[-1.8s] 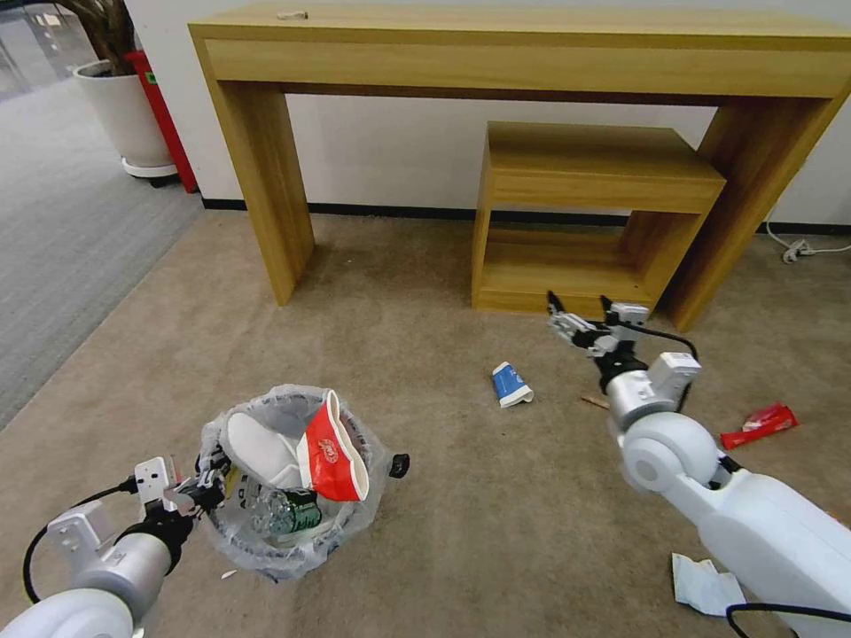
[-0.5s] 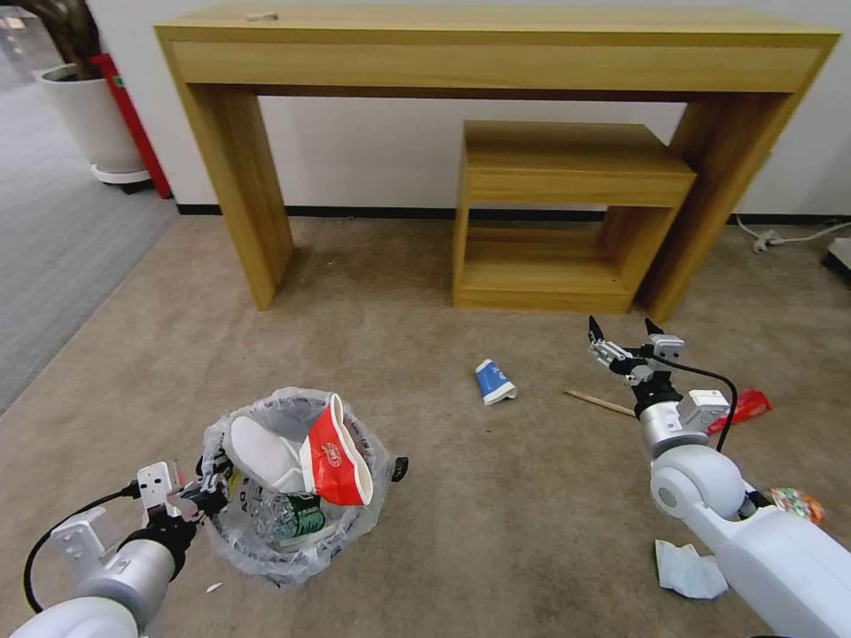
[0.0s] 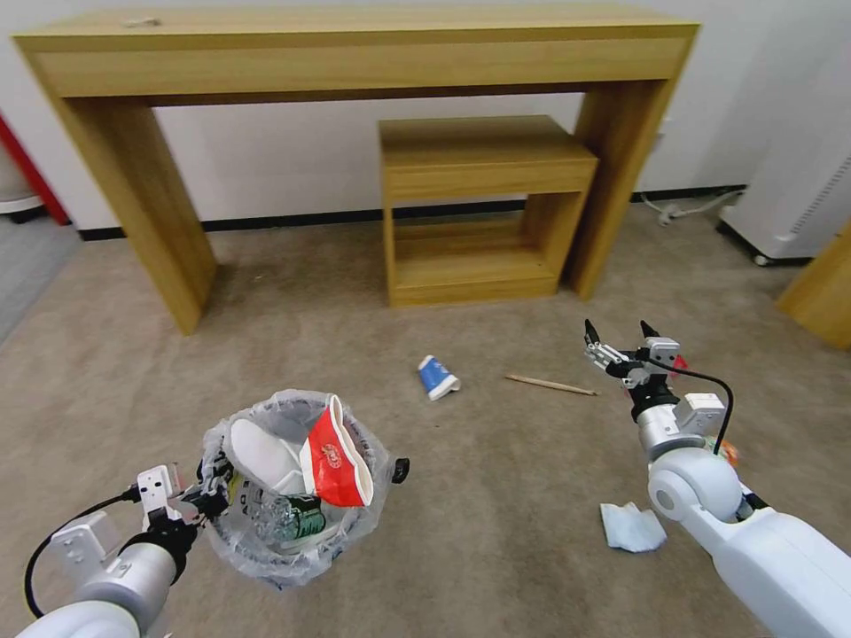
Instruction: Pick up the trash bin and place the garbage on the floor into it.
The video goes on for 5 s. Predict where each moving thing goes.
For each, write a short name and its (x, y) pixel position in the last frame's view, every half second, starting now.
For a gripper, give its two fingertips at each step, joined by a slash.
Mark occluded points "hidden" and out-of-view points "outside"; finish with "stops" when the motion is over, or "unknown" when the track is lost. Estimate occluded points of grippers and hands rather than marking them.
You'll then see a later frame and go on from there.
light blue face mask: (632, 526) (590, 502) (580, 497) (566, 490) (566, 490) (566, 490) (566, 490) (566, 490) (565, 490) (558, 490) (549, 485)
blue paper cup: (437, 379) (395, 380) (383, 381) (368, 383) stops
robot's left gripper: (233, 465)/(234, 464) (233, 464)/(233, 464) (232, 465)/(233, 465) (232, 463)/(232, 463) (231, 464)/(232, 464) (233, 465)/(234, 465) (239, 466)/(240, 466) (242, 466)/(242, 466) (248, 468)/(249, 468) stops
robot's right gripper: (645, 323)/(589, 321) (638, 327)/(582, 326) (636, 332)/(582, 333) (636, 333)/(582, 335) (565, 388)/(528, 418) (598, 421)/(565, 455) (629, 471)/(596, 500) (605, 480)/(573, 509) (596, 481)/(566, 509) (577, 484)/(550, 510) (566, 491)/(556, 501)

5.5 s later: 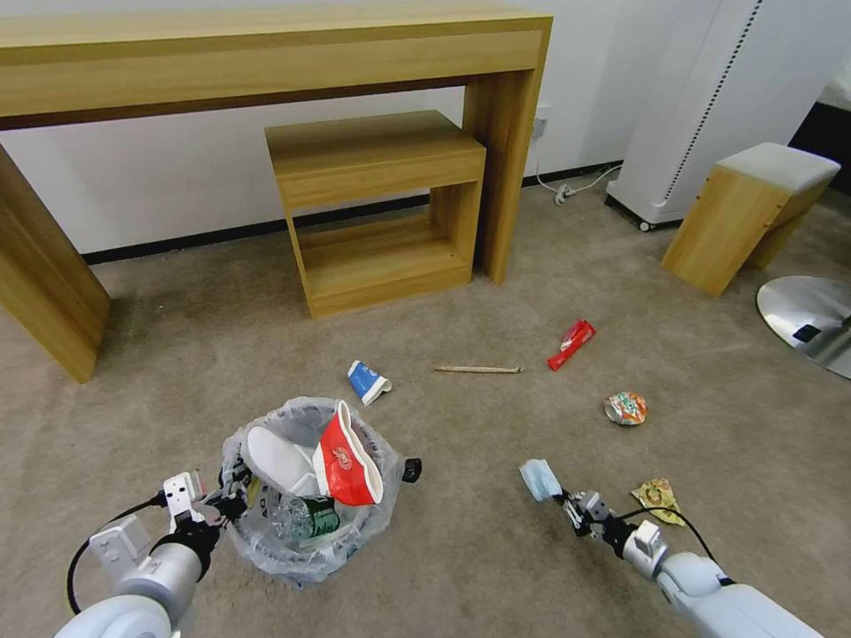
trash bin with plastic liner: (312, 492) (311, 490) (310, 489) (309, 487) (308, 487) (308, 489) (306, 491) (304, 492) (304, 493) (297, 491) (287, 488)
light blue face mask: (540, 480) (467, 444) (394, 408) (335, 404) (306, 439) (302, 443) (302, 453) (309, 475) (317, 503) (311, 507) (302, 505)
robot's left gripper: (252, 471)/(252, 471) (250, 471)/(251, 471) (249, 467)/(250, 466) (250, 462)/(250, 462) (250, 461)/(251, 461) (252, 463)/(253, 463) (250, 466)/(251, 465) (244, 468)/(245, 467) (242, 470)/(243, 470) (240, 471)/(240, 471) (227, 466)/(228, 466)
robot's right gripper: (546, 486)/(546, 487) (501, 421)/(501, 421) (419, 367)/(419, 367) (339, 423)/(338, 423) (319, 451)/(319, 451) (313, 454)/(313, 454) (311, 449)/(304, 459) (316, 427)/(289, 468) (342, 362)/(298, 405) (501, 286)/(450, 299) (604, 302)/(549, 309)

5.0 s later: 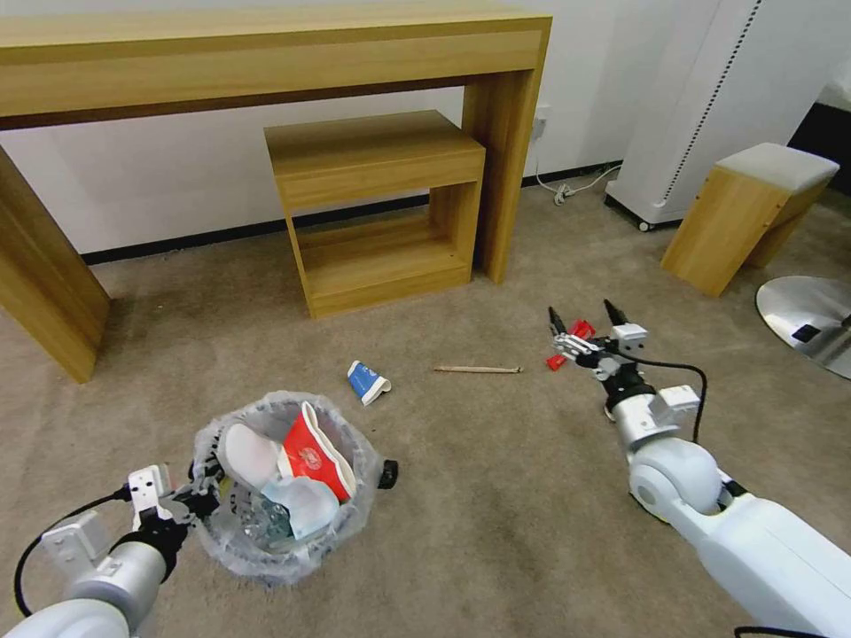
trash bin with plastic liner: (287, 488) (273, 484) (259, 480) (245, 476) (244, 474) (243, 472) (215, 483) (192, 488) (186, 486) stops
light blue face mask: (302, 505) (289, 500) (277, 495) (265, 490) (263, 488) (262, 486) (237, 495) (219, 498) (214, 495) stops
blue paper cup: (368, 383) (367, 385) (367, 388) (366, 391) (363, 411) (360, 431) (361, 437) stops
robot's left gripper: (227, 466)/(228, 466) (191, 462)/(192, 461) (183, 464)/(183, 464) (180, 460)/(180, 460) (180, 458)/(181, 457) (180, 456)/(181, 456) (148, 470)/(149, 470) (120, 478)/(121, 477) (122, 479)/(123, 478) (128, 470)/(129, 469) (122, 466)/(123, 466)
robot's right gripper: (604, 302)/(549, 309) (638, 306)/(581, 309) (634, 319)/(578, 323) (629, 320)/(573, 327) (621, 318)/(565, 326) (614, 317)/(559, 325) (594, 323)/(541, 332) (585, 332)/(533, 341) (574, 338)/(524, 349) (574, 336)/(524, 347) (565, 342)/(515, 353)

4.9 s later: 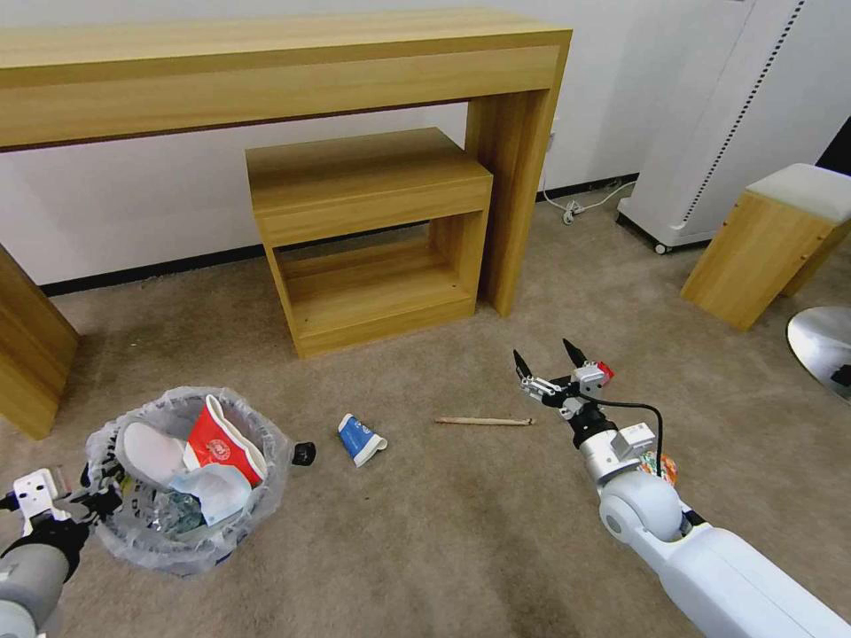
blue paper cup: (362, 440) (362, 440) (362, 440) (363, 441) (365, 441) (366, 449) (365, 466) (364, 473) stops
robot's right gripper: (565, 342)/(516, 354) (561, 343)/(512, 355) (556, 342)/(507, 354) (558, 342)/(509, 355) (556, 343)/(507, 357) (557, 343)/(507, 357) (552, 345)/(503, 359) (487, 385)/(451, 400) (441, 439)/(414, 465) (391, 459)/(366, 484) (396, 459)/(372, 482)

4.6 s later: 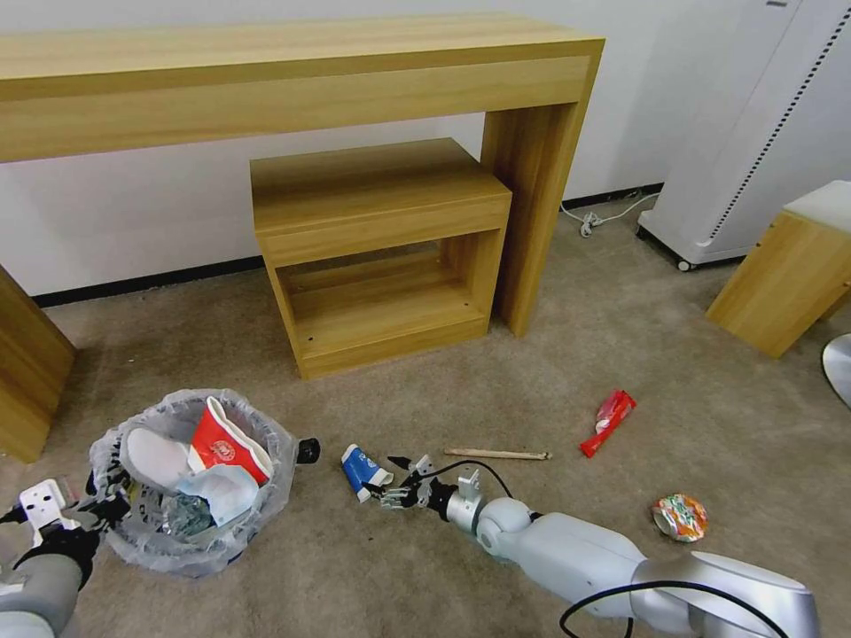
trash bin with plastic liner: (194, 482) (199, 481) (207, 478) (210, 478) (212, 477) (222, 475) (233, 472) (237, 471) (236, 469) (239, 471) (244, 473)
light blue face mask: (219, 492) (226, 492) (234, 490) (236, 490) (238, 489) (246, 487) (255, 485) (261, 484) (255, 481) (241, 483) (251, 488)
blue paper cup: (364, 473) (364, 473) (364, 473) (362, 473) (357, 472) (328, 449) (293, 420) (261, 421) (242, 442) (219, 455) (230, 457)
robot's left gripper: (129, 474)/(130, 474) (136, 471)/(137, 471) (139, 470)/(140, 470) (143, 467)/(144, 466) (146, 464)/(147, 463) (167, 466)/(168, 465) (174, 458)/(175, 457) (173, 455)/(174, 454) (174, 453)/(175, 453) (179, 452)/(180, 451) (182, 454)/(183, 454)
robot's right gripper: (390, 460)/(365, 485) (394, 460)/(370, 483) (389, 470)/(370, 490) (382, 471)/(369, 486) (371, 479)/(371, 479) (416, 414)/(416, 415) (358, 383)/(358, 383) (296, 423)/(296, 423) (271, 444)/(271, 444) (253, 459)/(252, 459) (268, 448)/(259, 469)

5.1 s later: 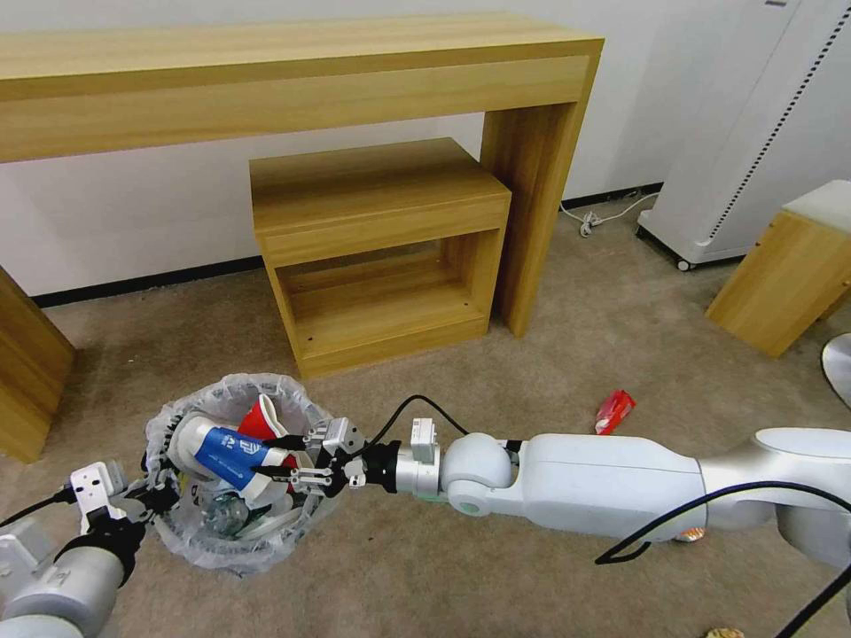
trash bin with plastic liner: (245, 473) (243, 481) (242, 485) (250, 484) (260, 484) (268, 485) (267, 484) (266, 484) (265, 482) stops
light blue face mask: (253, 489) (257, 497) (255, 501) (262, 501) (269, 501) (275, 503) (273, 503) stops
blue paper cup: (233, 457) (262, 460) (261, 464) (268, 464) (278, 465) (286, 467) (284, 467) (283, 467) stops
robot's left gripper: (182, 457)/(183, 456) (179, 464)/(180, 464) (176, 468)/(177, 468) (184, 466)/(185, 465) (195, 462)/(196, 462) (205, 461)/(206, 461) (201, 462)/(202, 461) stops
robot's right gripper: (272, 442)/(259, 472) (296, 404)/(266, 464) (344, 325)/(305, 370) (490, 282)/(444, 300) (615, 315)/(560, 323) (638, 355)/(585, 370) (650, 358)/(595, 373) (656, 354)/(599, 372) (655, 351)/(598, 368) (647, 351)/(591, 370) (600, 366)/(564, 403)

